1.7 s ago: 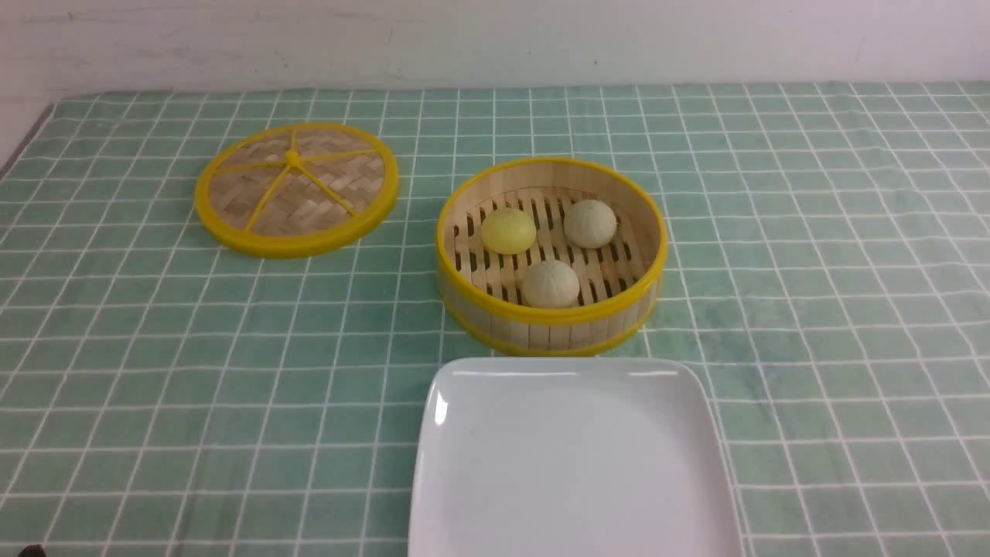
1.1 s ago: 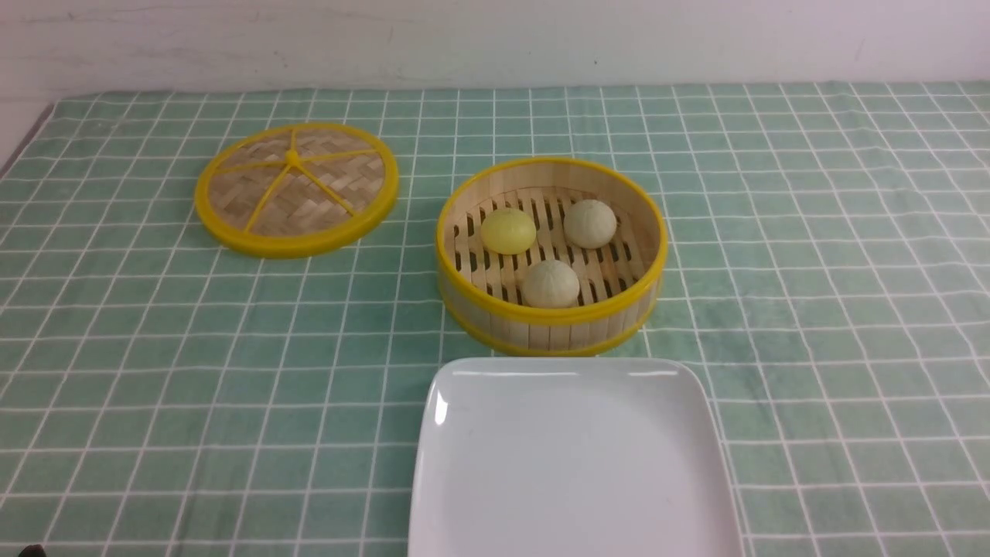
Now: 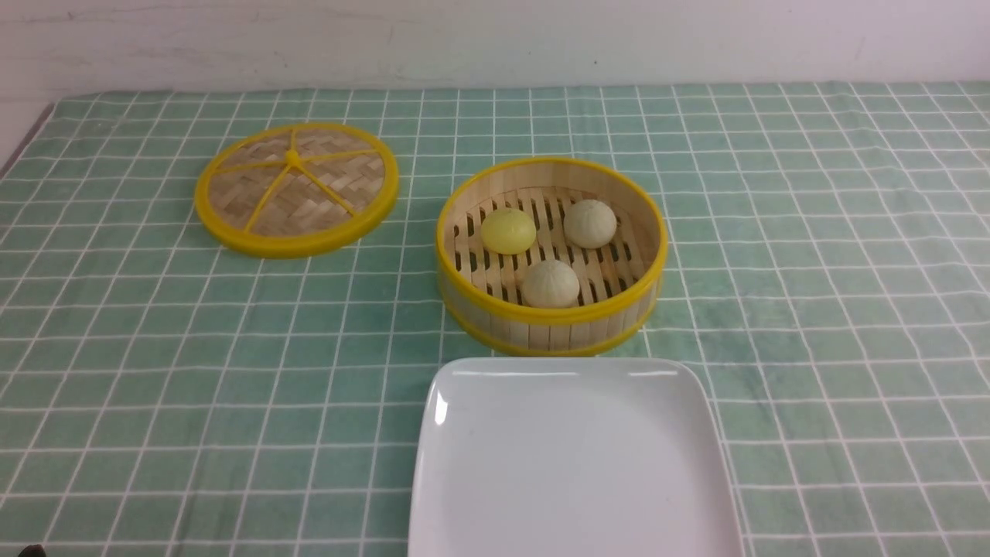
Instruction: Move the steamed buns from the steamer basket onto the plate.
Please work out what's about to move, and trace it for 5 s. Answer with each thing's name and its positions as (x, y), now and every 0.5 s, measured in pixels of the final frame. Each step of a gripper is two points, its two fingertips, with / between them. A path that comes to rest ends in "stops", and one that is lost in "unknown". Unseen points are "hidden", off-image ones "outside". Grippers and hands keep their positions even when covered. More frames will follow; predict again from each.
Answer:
robot's left gripper: outside outside outside outside outside/(31, 528) outside outside outside outside (214, 234)/(245, 235) (236, 286)/(266, 292)
robot's right gripper: outside outside outside outside outside outside outside outside outside (702, 61)/(718, 45) (618, 178)/(633, 162)

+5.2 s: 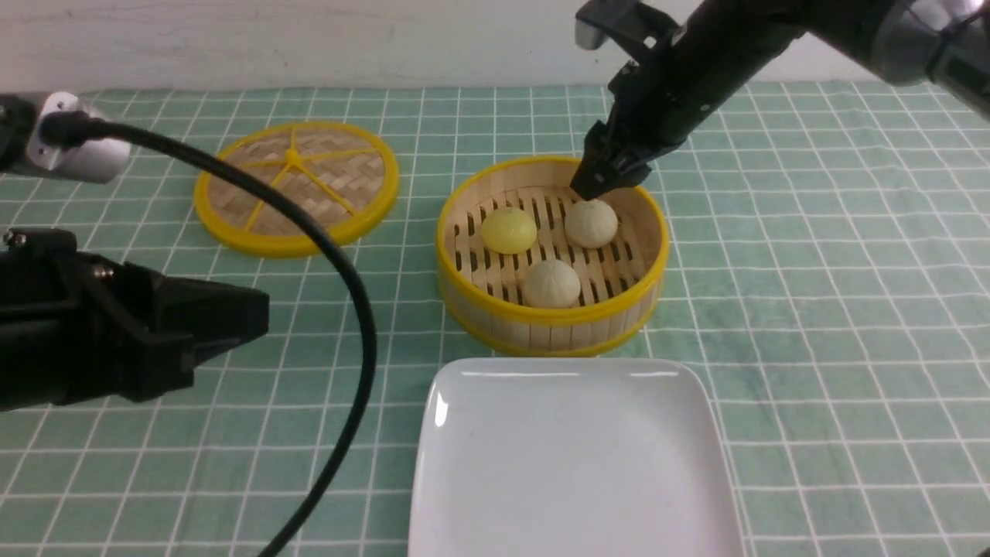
white steamed bun: (589, 223) (592, 224) (613, 161) (642, 74) (684, 207) (684, 404) (657, 430) (649, 439) (646, 447) stops
robot's left gripper: (233, 303)/(263, 312) (225, 321)/(255, 331) (222, 324)/(251, 335) (211, 304)/(241, 314) (206, 297)/(237, 306) (204, 292)/(235, 302) (203, 291)/(234, 301) (209, 278)/(240, 289) (281, 207)/(314, 214) (476, 187)/(517, 203) (487, 202)/(525, 220)
robot's right gripper: (580, 190)/(602, 165) (576, 220)/(600, 192) (596, 212)/(598, 210) (647, 68)/(648, 66) (686, 198)/(688, 198) (687, 399)/(688, 397) (656, 427)/(657, 426) (636, 400)/(668, 362) (694, 211)/(737, 156) (841, 216)/(883, 142) (859, 282)/(891, 203)

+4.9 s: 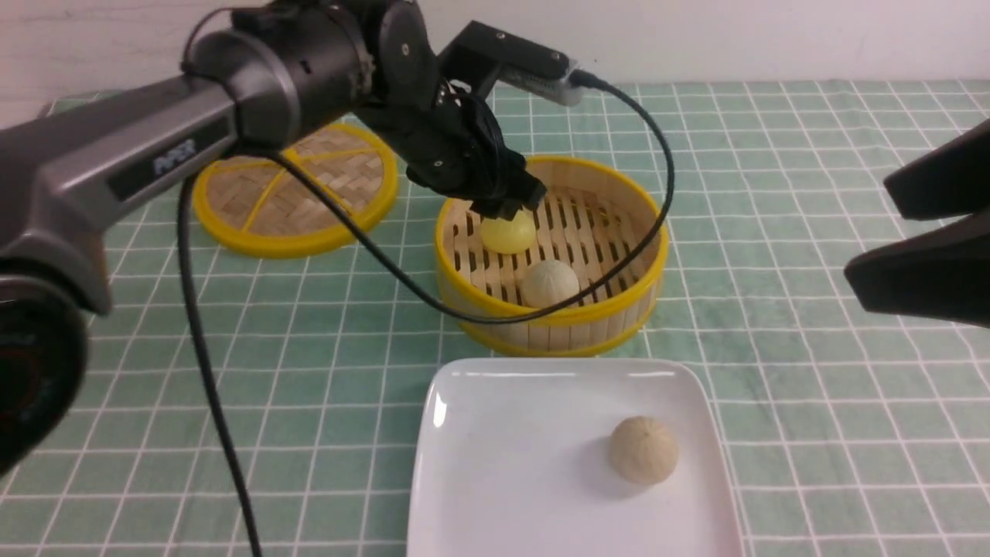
white steamed bun: (551, 285) (548, 284) (548, 284) (550, 286) (540, 256) (544, 274) (559, 402) (543, 466) (549, 444) (551, 436) (552, 457)
robot's left gripper: (480, 189)/(520, 209) (535, 248)/(572, 270) (536, 219)/(574, 241) (544, 253)/(581, 273) (541, 277)/(546, 280) (505, 178)/(509, 180) (528, 464)/(531, 465) (547, 439)/(551, 440) (554, 412)/(558, 414) (548, 426)/(553, 429) (523, 427)/(577, 455)
robot's right gripper: (859, 281)/(891, 204) (861, 283)/(891, 203) (852, 276)/(884, 197) (841, 268)/(875, 192) (841, 266)/(874, 189) (843, 262)/(873, 192) stops

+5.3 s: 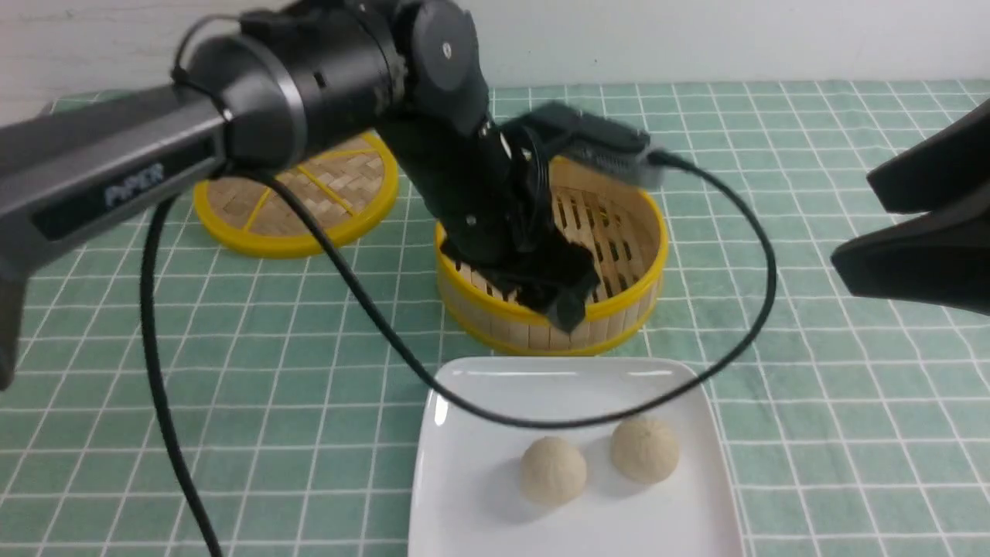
yellow steamed bun: hidden (507, 231) (507, 231) (506, 231) (514, 192) (544, 77) (528, 163) (475, 395) (485, 440) (483, 430) (482, 420)
robot's left gripper: (522, 301)/(575, 336) (444, 134)/(502, 157) (489, 186)/(540, 207) (503, 201)/(544, 221) (501, 196)/(503, 197) (509, 31)/(513, 32) (522, 127)/(527, 128) (469, 381)/(473, 383) (490, 421)/(493, 423) (488, 393)/(493, 396) (482, 401)/(499, 412)
robot's right gripper: (845, 269)/(875, 199) (842, 270)/(870, 200) (840, 270)/(868, 201) (844, 283)/(870, 213) (847, 292)/(871, 222) (852, 282)/(868, 236) (871, 324)/(879, 287) (871, 325)/(879, 289) (877, 338)/(883, 301) stops

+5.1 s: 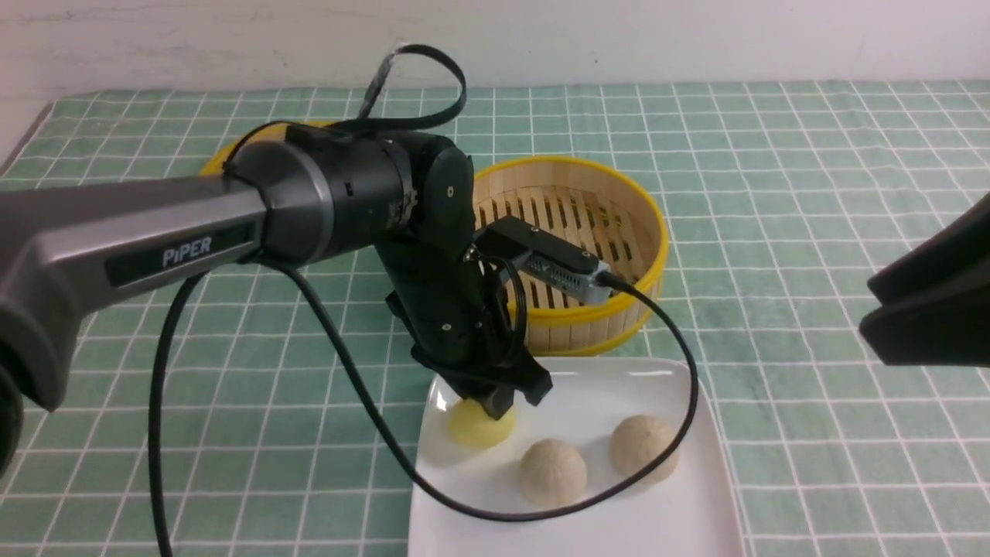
robot's left gripper: (476, 391)/(502, 409) (457, 230)/(519, 263) outside outside outside outside outside outside stops
robot's right gripper: (874, 339)/(881, 302) (875, 340)/(881, 303) (879, 131)/(904, 95) outside outside outside outside outside outside outside outside

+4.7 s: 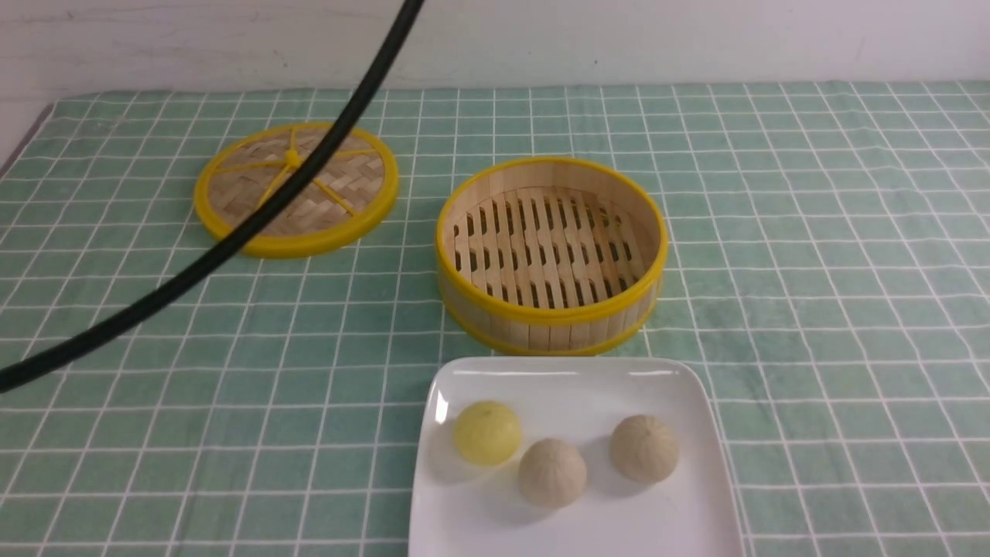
robot's left gripper: outside outside outside outside outside outside outside outside outside outside (0, 338)/(73, 339)

